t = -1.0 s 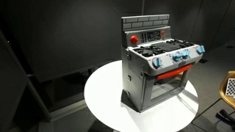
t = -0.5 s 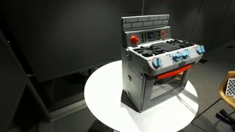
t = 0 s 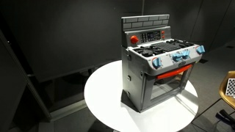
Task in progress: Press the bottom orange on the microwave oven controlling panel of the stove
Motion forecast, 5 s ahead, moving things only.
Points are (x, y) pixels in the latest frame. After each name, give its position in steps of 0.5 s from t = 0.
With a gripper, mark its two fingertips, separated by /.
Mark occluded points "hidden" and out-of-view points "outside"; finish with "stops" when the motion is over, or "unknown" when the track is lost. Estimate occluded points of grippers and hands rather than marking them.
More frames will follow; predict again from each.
black robot gripper: outside outside (223, 14)/(229, 15) (205, 19)/(213, 19) (196, 21)/(206, 21) (191, 23)/(201, 23) (184, 27)/(194, 27) (176, 30)/(188, 30) (170, 33)/(183, 33) (168, 35)/(181, 35) (167, 35)/(179, 35)

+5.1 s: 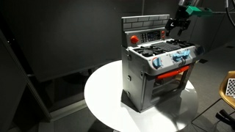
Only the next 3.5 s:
black robot gripper: (167, 36)/(178, 36) (165, 36)/(177, 36) (165, 37)/(177, 37) (167, 37)/(179, 36) (174, 36)/(186, 34) (186, 33)/(198, 31) (201, 31)/(211, 28) (214, 30)/(224, 26)

